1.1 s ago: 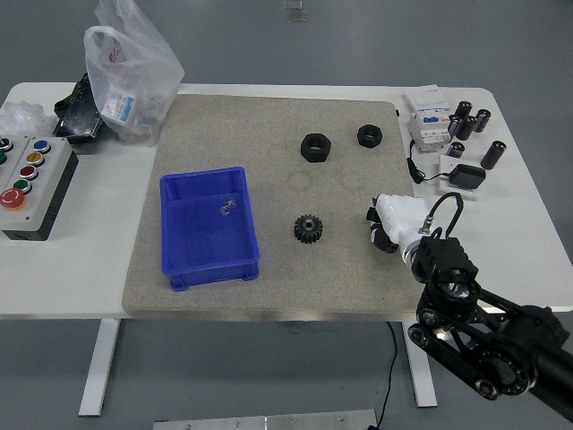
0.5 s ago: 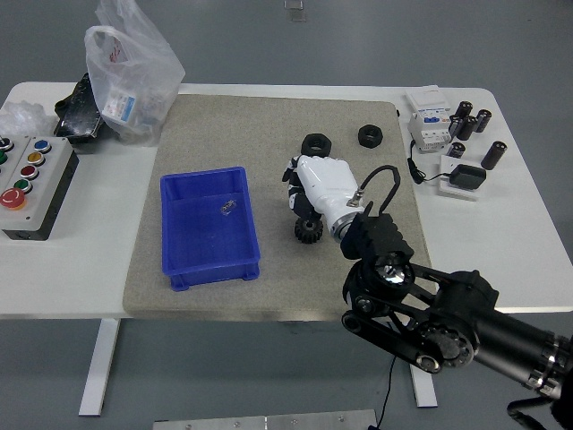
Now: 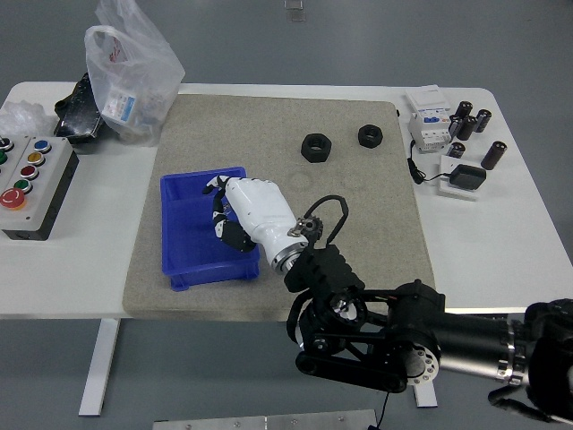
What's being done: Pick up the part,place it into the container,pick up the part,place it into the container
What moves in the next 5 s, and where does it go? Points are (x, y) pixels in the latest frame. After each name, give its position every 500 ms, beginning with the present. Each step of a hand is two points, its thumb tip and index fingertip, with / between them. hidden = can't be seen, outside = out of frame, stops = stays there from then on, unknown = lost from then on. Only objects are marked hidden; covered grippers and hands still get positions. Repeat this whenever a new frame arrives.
large black gear: (308, 228) (308, 228) (308, 228) (308, 228) (304, 219) (274, 185) (224, 208) (227, 222) (232, 221) stops
white and black robot hand: (217, 210)/(204, 192) (251, 202)/(246, 164) (284, 217)/(289, 169) (293, 248)/(303, 196) (300, 231)/(301, 202) (270, 197)/(271, 167) (221, 218)/(222, 176) (238, 204)/(245, 154) (312, 174)/(320, 131) (422, 173)/(414, 150) (493, 134)/(468, 118)

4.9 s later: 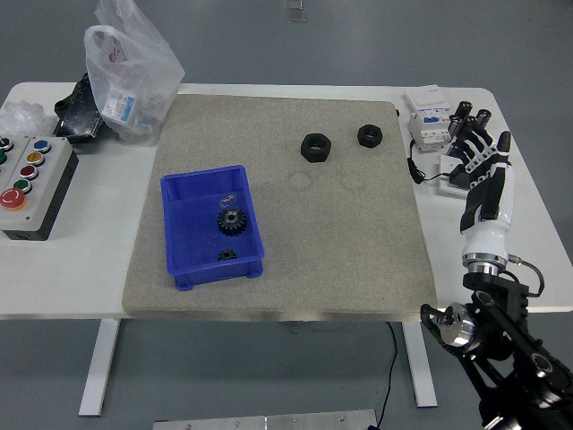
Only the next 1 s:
white and black robot hand: (506, 133)/(480, 115) (443, 134)/(420, 130) (420, 146)/(388, 134)

